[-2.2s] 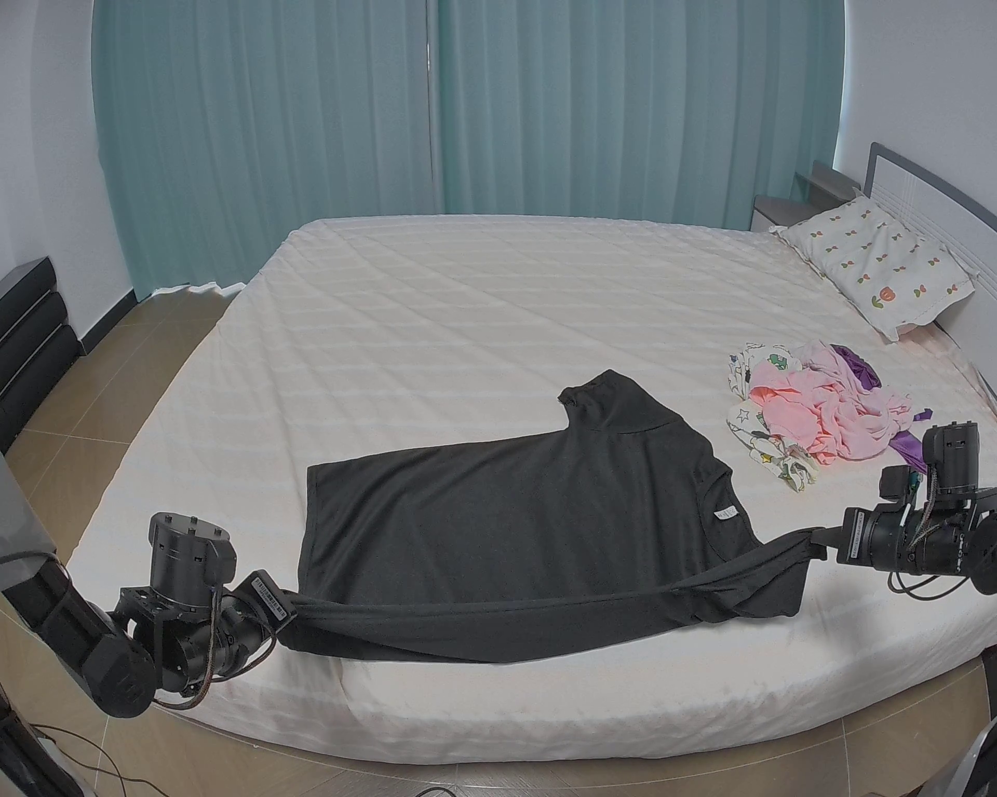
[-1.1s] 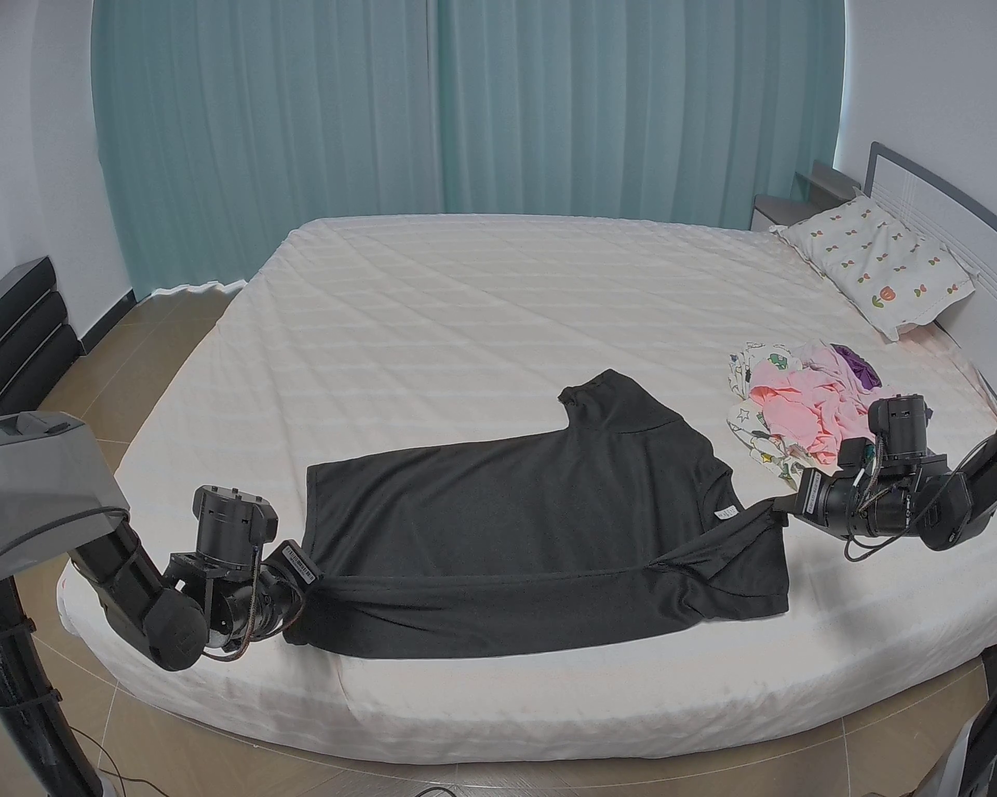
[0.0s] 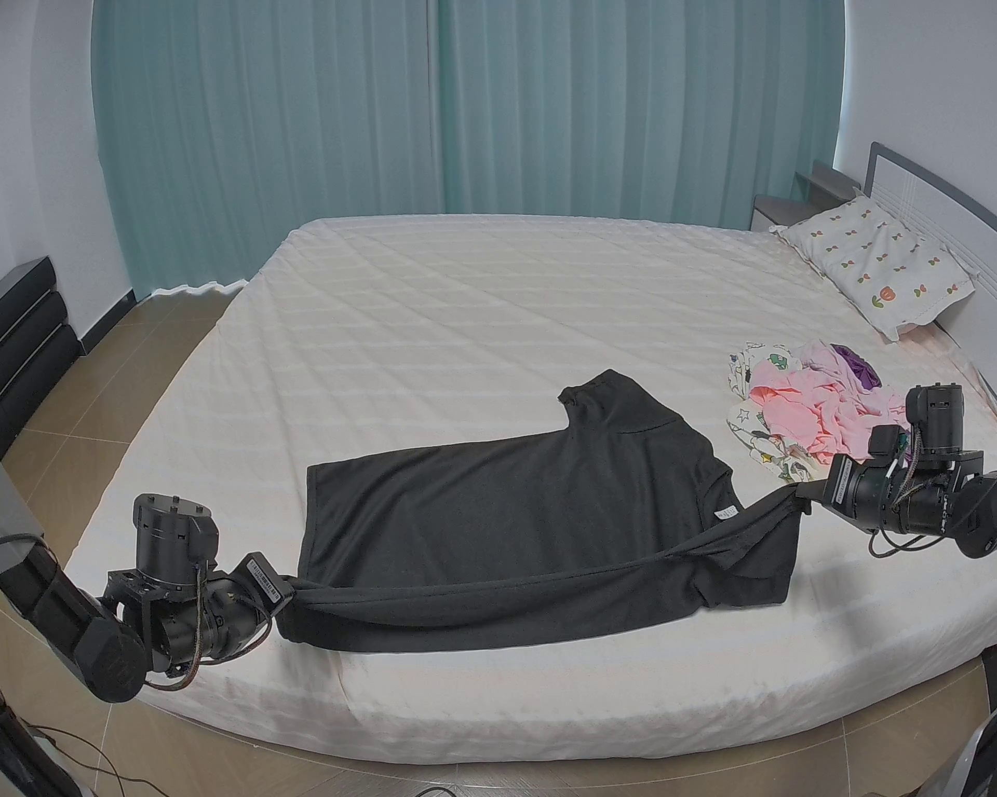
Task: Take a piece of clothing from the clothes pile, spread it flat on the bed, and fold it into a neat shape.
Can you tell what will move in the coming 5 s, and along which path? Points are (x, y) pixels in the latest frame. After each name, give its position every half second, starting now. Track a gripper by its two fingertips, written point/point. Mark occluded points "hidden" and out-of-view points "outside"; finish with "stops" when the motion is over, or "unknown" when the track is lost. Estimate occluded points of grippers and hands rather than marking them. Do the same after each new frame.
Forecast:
robot's left gripper: (287, 593)/(291, 590) (298, 578)/(301, 575) (307, 568)/(310, 565) (312, 570)/(315, 567) (315, 569)/(317, 566) (302, 590)/(341, 542) (271, 578)/(301, 518) (265, 571)/(289, 507) stops
robot's right gripper: (800, 488)/(803, 490) (786, 482)/(789, 484) (769, 485)/(771, 486) (753, 487)/(756, 489) (741, 496)/(744, 498) (715, 487)/(749, 520) (709, 478)/(744, 529) (690, 484)/(721, 536) (696, 509)/(703, 518) (706, 505)/(708, 509) (722, 541)/(724, 544)

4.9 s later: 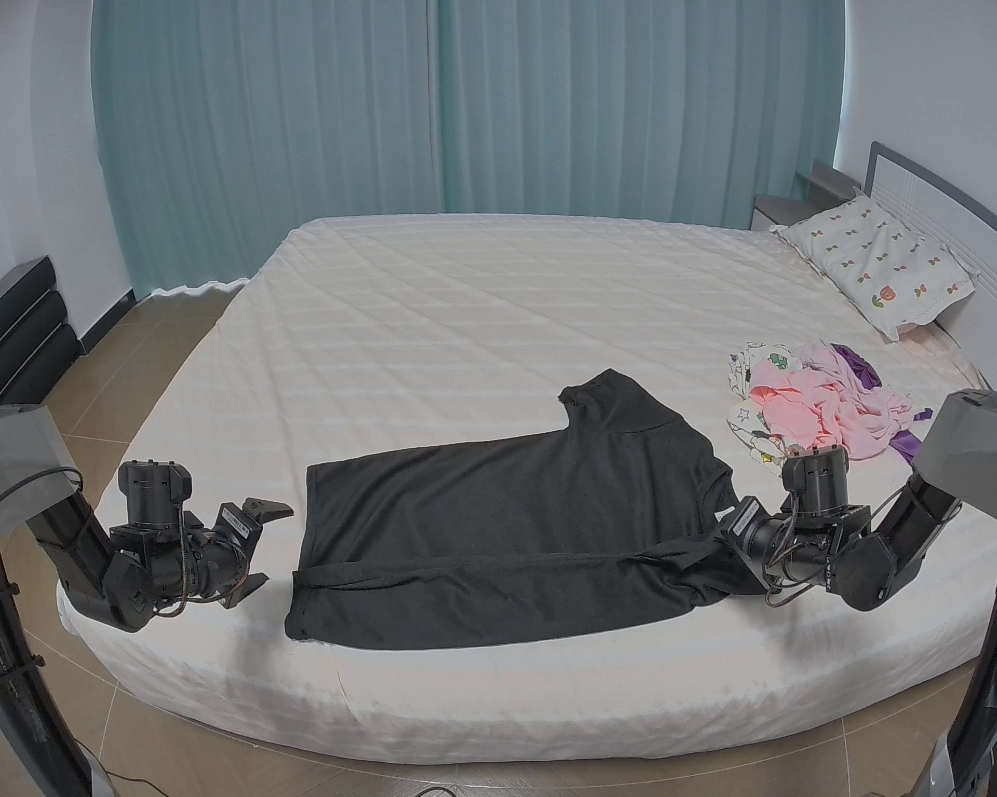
black T-shirt: (545, 531) (545, 531) (545, 531) (545, 533) (546, 546) (547, 559) (548, 582) stops
robot's left gripper: (266, 576)/(291, 512) (268, 580)/(292, 517) (269, 583)/(293, 520) (285, 580)/(313, 519) (289, 571)/(320, 511) (286, 587)/(319, 530) (268, 624)/(319, 589) (282, 645)/(332, 617) (299, 636)/(302, 633) stops
robot's right gripper: (718, 534)/(720, 537) (723, 568)/(725, 570) (706, 558)/(751, 600) (729, 513)/(773, 553) (729, 517)/(774, 554) (734, 527)/(779, 563) (736, 546)/(782, 577) (733, 552)/(780, 582) (724, 554)/(771, 573) (715, 577)/(757, 588) (712, 596)/(744, 605)

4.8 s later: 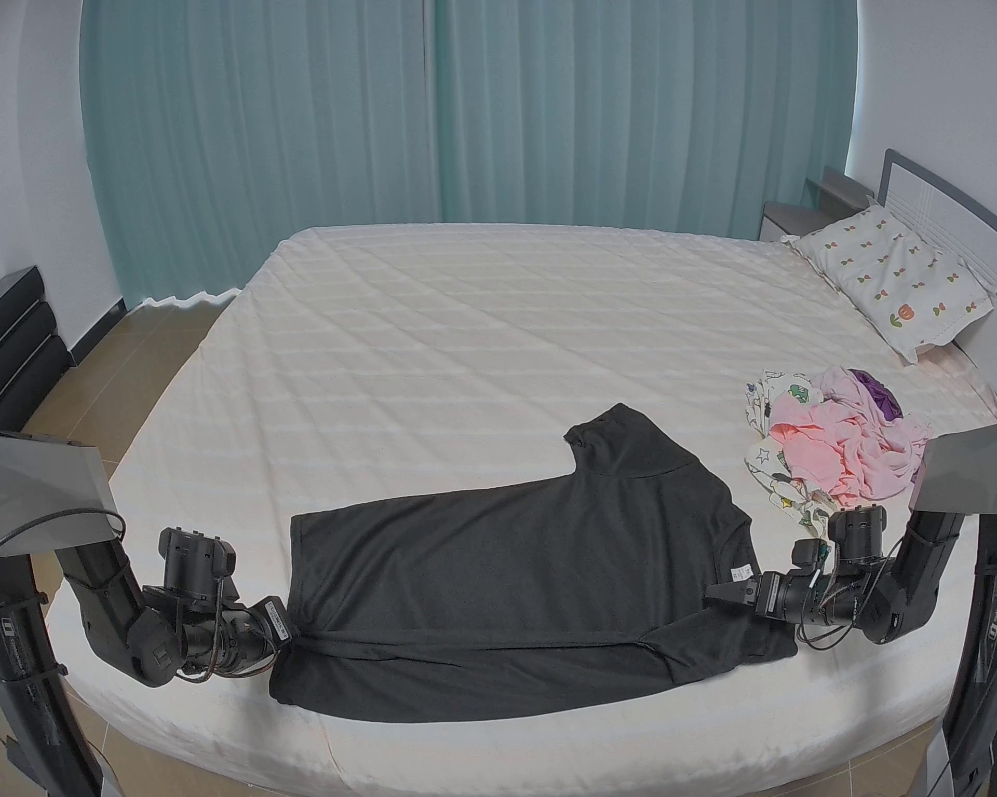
robot's left gripper: (293, 634)/(297, 631) (294, 635)/(298, 633) (295, 637)/(298, 635) (291, 632)/(295, 630) (293, 627)/(296, 624) (266, 634)/(313, 596) (250, 643)/(300, 605) (275, 632)/(317, 583) (314, 637)/(365, 593) (314, 607)/(356, 555) (298, 600)/(333, 546)
robot's right gripper: (709, 590)/(748, 600) (739, 595)/(741, 596) (747, 579)/(749, 580) (753, 555)/(755, 557) (748, 560)/(750, 561) (734, 545)/(765, 564) (759, 536)/(794, 562) (757, 543)/(790, 572) stops

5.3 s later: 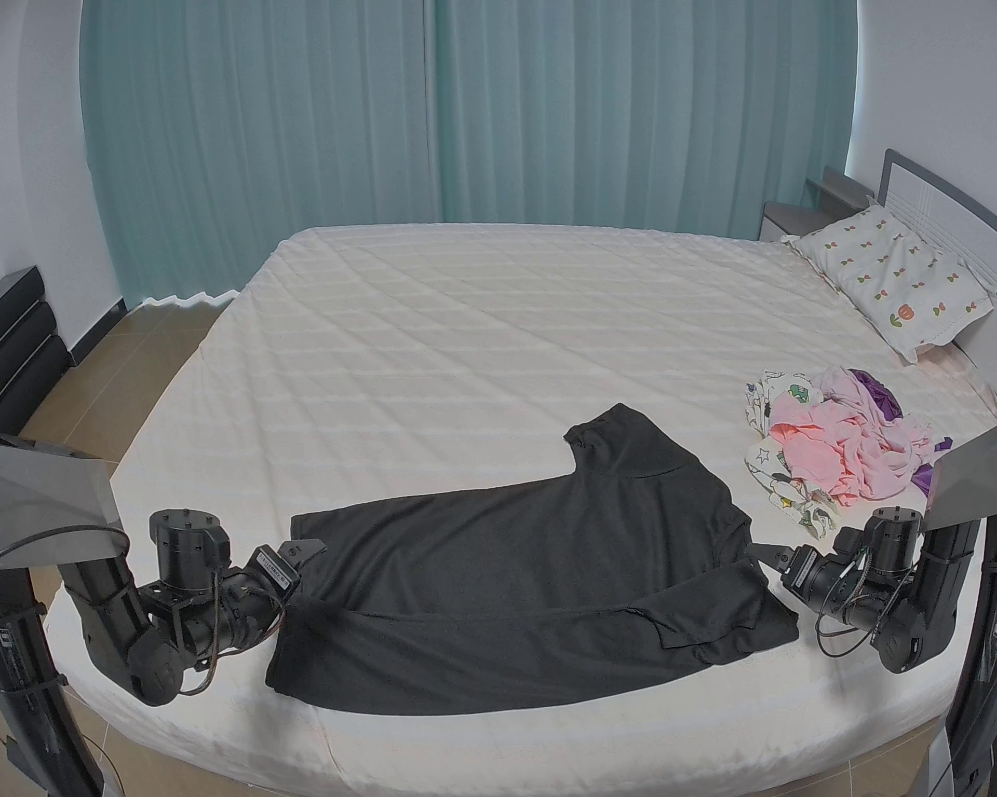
robot's left gripper: (282, 599)/(319, 547) (262, 650)/(314, 628) (291, 656)/(294, 655) (282, 682)/(286, 681) (269, 682)/(293, 677) (265, 666)/(305, 629) (272, 654)/(303, 610) stops
robot's right gripper: (750, 547)/(783, 575) (749, 548)/(783, 576) (749, 549)/(783, 577) (749, 549)/(783, 577) (750, 549)/(783, 578) (737, 552)/(776, 587) (724, 580)/(756, 629) (732, 573)/(762, 623) (724, 573)/(754, 621) (734, 613)/(736, 615) (731, 606)/(733, 609)

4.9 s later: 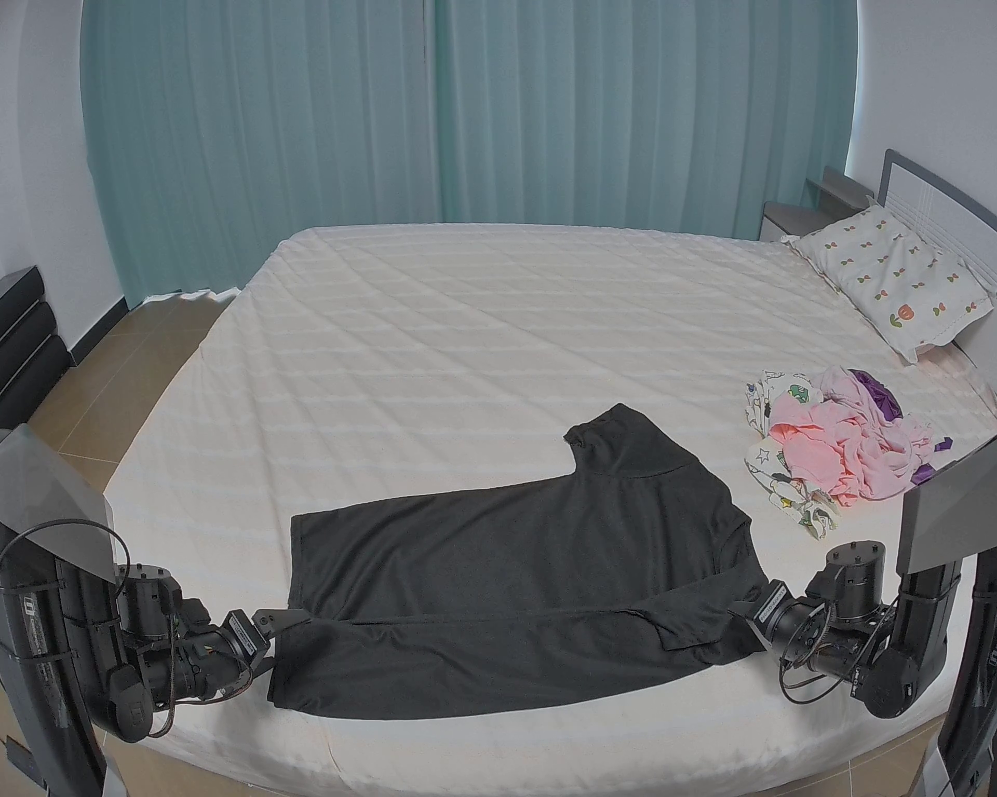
black T-shirt: (544, 584) (545, 584) (545, 584) (545, 584) (545, 584) (545, 584) (545, 584) (545, 585) (545, 602) (531, 606) (511, 612)
robot's left gripper: (275, 660)/(307, 616) (275, 660)/(307, 616) (275, 658)/(307, 615) (275, 659)/(307, 616) (270, 656)/(301, 612) (270, 656)/(301, 612) (270, 656)/(302, 612) (267, 655)/(299, 610) (260, 654)/(292, 610) (260, 658)/(293, 614) (223, 612)/(261, 571)
robot's right gripper: (734, 606)/(735, 609) (737, 602)/(739, 605) (729, 587)/(754, 618) (738, 571)/(775, 616) (725, 539)/(763, 577) (739, 562)/(742, 564) (742, 558)/(753, 570) (742, 532)/(780, 573) (747, 532)/(784, 573) (746, 536)/(783, 577) (737, 543)/(776, 583)

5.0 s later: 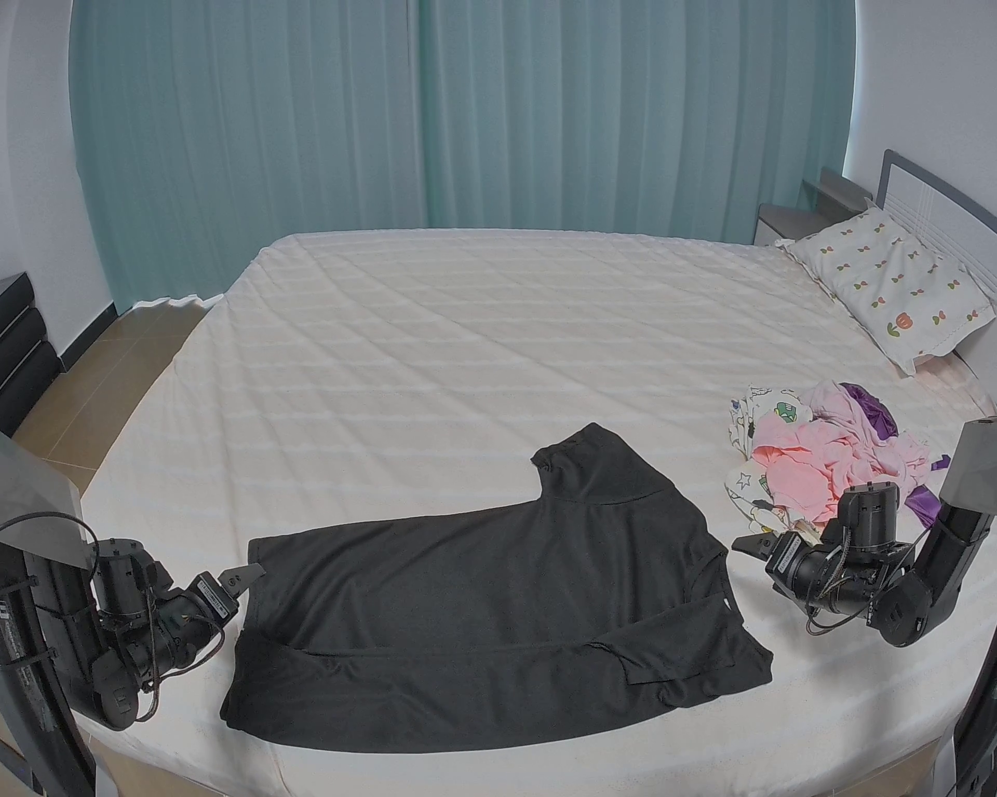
robot's left gripper: (223, 612)/(261, 571) (227, 555)/(269, 518) (250, 542)/(294, 509) (247, 551)/(292, 518) (265, 540)/(268, 538) (256, 528)/(258, 526) (246, 544)/(283, 517) (245, 541)/(281, 512) (246, 547)/(283, 522) (256, 559)/(295, 535) (262, 538)/(264, 537)
robot's right gripper: (737, 543)/(776, 583) (735, 545)/(774, 585) (729, 548)/(769, 587) (729, 548)/(769, 587) (726, 546)/(767, 584) (704, 504)/(750, 540) (675, 507)/(726, 539) (675, 508)/(725, 540) (674, 509)/(724, 541) (671, 513)/(721, 544) (664, 495)/(715, 524)

